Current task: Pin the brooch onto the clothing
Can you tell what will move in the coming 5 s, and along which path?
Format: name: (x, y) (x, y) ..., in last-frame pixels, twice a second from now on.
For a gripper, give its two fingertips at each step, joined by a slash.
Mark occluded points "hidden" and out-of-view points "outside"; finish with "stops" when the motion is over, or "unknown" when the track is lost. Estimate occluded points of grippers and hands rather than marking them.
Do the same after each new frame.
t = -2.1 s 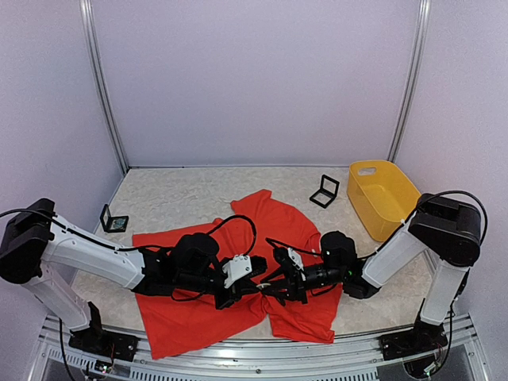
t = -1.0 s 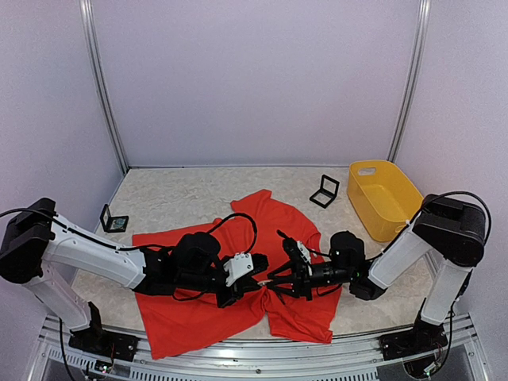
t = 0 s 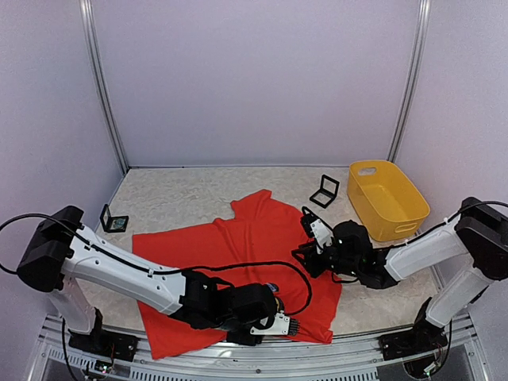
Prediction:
red T-shirt: (237, 275) (237, 274) (235, 262) stops
yellow round brooch: (273, 302) (272, 302) (264, 269) (264, 270) (266, 287) stops
blue patterned round brooch: (271, 287) (275, 285) (271, 257) (271, 257) (274, 262) stops
dark blue round brooch: (280, 303) (281, 300) (281, 275) (281, 275) (286, 280) stops
black hinged display box: (113, 220) (113, 220) (113, 220) (113, 220) (113, 220) (113, 220) (113, 220) (113, 220) (112, 219) (121, 219) (129, 218)
robot's left gripper: (264, 317)/(262, 334) (198, 276)/(208, 283) (186, 247)/(198, 250) (203, 280)/(213, 284) (187, 313)/(196, 315) (173, 260)/(191, 260) (117, 207)/(141, 196) (118, 213)/(139, 204) (111, 221)/(130, 210) (129, 221)/(141, 217) (140, 218)/(147, 216)
robot's right gripper: (293, 252)/(299, 248) (303, 247)/(304, 246) (306, 214)/(307, 214) (277, 253)/(277, 253) (314, 297)/(314, 297) (289, 260)/(294, 256) (271, 243)/(283, 233) (286, 255)/(297, 245) (288, 254)/(298, 244) (293, 250)/(304, 240) (295, 250)/(305, 240)

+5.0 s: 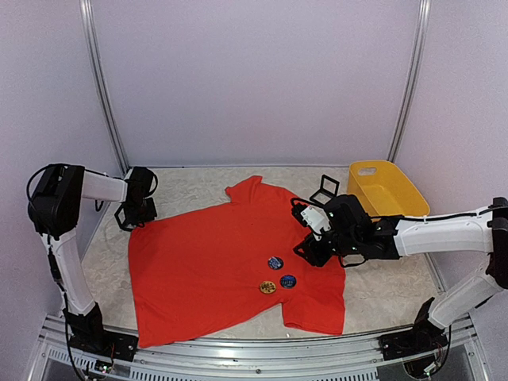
white-backed round brooch: hidden hidden hidden hidden (257, 183) (266, 206) (268, 215) (266, 211) (279, 188) (288, 179) (291, 183)
robot's left gripper: (139, 220)/(148, 217) (142, 215)/(143, 215) (141, 213)/(141, 213) (149, 185)/(150, 185) (268, 160)/(268, 160) (283, 195)/(283, 195) (283, 199)/(284, 199) (284, 202)/(284, 203) (232, 188)/(243, 211) (267, 173)/(274, 189) (284, 181)/(284, 181)
robot's right gripper: (295, 250)/(305, 240) (294, 251)/(304, 241) (295, 253)/(305, 243) (295, 250)/(305, 239) (314, 217)/(312, 193) (287, 221)/(283, 211) (280, 218)/(277, 212) (277, 215)/(277, 215) (287, 195)/(287, 195) (296, 184)/(296, 184) (300, 189)/(299, 186)

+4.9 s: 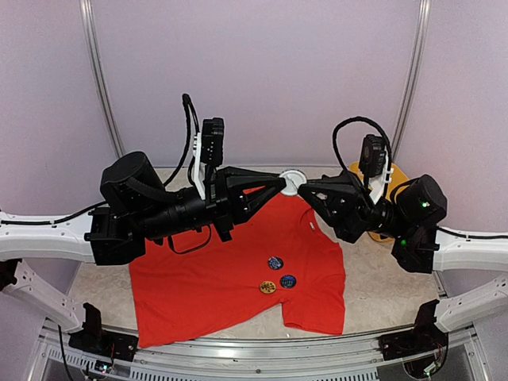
white-backed round brooch: (292, 183) (286, 185) (289, 188) (292, 197) (293, 210) (290, 213) (288, 209) (286, 207) (287, 207) (303, 242) (311, 251)
robot's left gripper: (284, 181)/(284, 181) (279, 183)/(279, 184) (284, 189)/(284, 190) (286, 198)/(286, 198) (290, 210)/(290, 211) (285, 214)/(286, 215) (286, 210)/(286, 210) (283, 208)/(283, 209) (276, 192)/(284, 210) (185, 267)/(199, 268) (168, 270)/(180, 268)
robot's right gripper: (300, 189)/(299, 186) (295, 194)/(294, 172) (291, 197)/(291, 183) (290, 200)/(290, 194) (300, 225)/(296, 206) (305, 213)/(303, 200) (304, 206)/(303, 194) (293, 205)/(293, 198) (291, 203)/(291, 203) (309, 254)/(309, 254) (316, 252)/(316, 252)

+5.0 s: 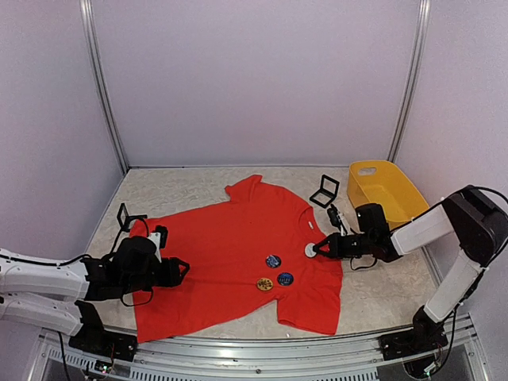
red T-shirt: (233, 260) (233, 260) (235, 265) (236, 269) stops
yellow round brooch: (264, 284) (264, 284) (266, 289) (265, 294) (264, 295) (264, 296) (264, 295) (262, 294) stops
blue patterned round brooch: (273, 261) (273, 261) (274, 268) (273, 273) (272, 274) (272, 276) (271, 276) hidden hidden (270, 280) (270, 280)
dark blue round brooch: (285, 279) (285, 279) (286, 285) (285, 290) (285, 291) (283, 292) stops
white-backed round brooch: (311, 250) (290, 235) (285, 236) (279, 240) (278, 251) (265, 263) (256, 274) (259, 279) (255, 280) (256, 269) hidden
robot's left gripper: (176, 266)/(189, 266) (250, 267)/(256, 273) (260, 274)/(260, 274) (247, 266)/(254, 278) (251, 281)/(252, 282) (250, 283)/(250, 283) (251, 279)/(251, 279) (250, 277)/(250, 277) (248, 275)/(249, 275) (243, 274)/(247, 285) (254, 277)/(255, 285)
robot's right gripper: (314, 248)/(314, 248) (292, 233)/(292, 233) (289, 238)/(289, 238) (283, 239)/(283, 239) (280, 248)/(280, 248) (268, 264)/(268, 264) (260, 275)/(260, 275) (262, 281)/(262, 281) (259, 284)/(259, 283) (262, 268)/(262, 268) (266, 265)/(266, 265)

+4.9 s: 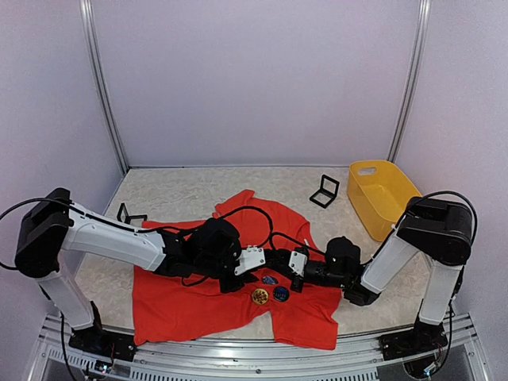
robot's left gripper: (255, 272)/(257, 280) (247, 286)/(247, 289) (248, 283)/(248, 284) (252, 279)/(252, 279) (252, 279)/(252, 280) (247, 265)/(250, 278) (242, 270)/(246, 282) (250, 278)/(254, 288) (249, 273)/(255, 283) (248, 280)/(252, 289) (257, 286)/(257, 286)
robot's right gripper: (265, 264)/(265, 264) (266, 269)/(266, 269) (265, 272)/(265, 272) (262, 277)/(262, 277) stops

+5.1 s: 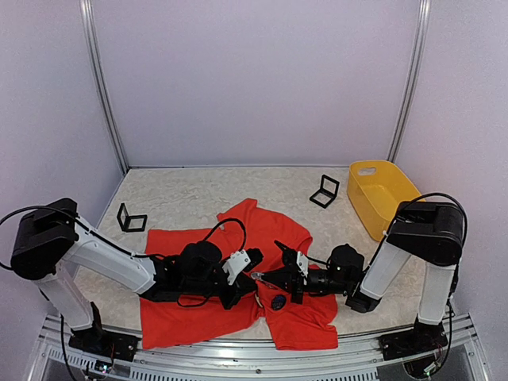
robot's left gripper: (257, 286)/(258, 286) (260, 283)/(260, 283) (245, 274)/(251, 288) (250, 279)/(251, 282) (251, 284)/(251, 285) (251, 284)/(251, 285) (250, 284)/(250, 284) (250, 282)/(250, 283) (251, 281)/(251, 281) (249, 282)/(249, 282) (244, 278)/(244, 279)
robot's right gripper: (262, 278)/(262, 278) (262, 275)/(262, 275) (262, 280)/(262, 280) (261, 281)/(261, 281) (261, 290)/(261, 276) (255, 289)/(255, 277) (252, 285)/(253, 280) (254, 280)/(254, 277) (255, 279)/(255, 275) (256, 280)/(256, 272) (268, 273)/(269, 263)

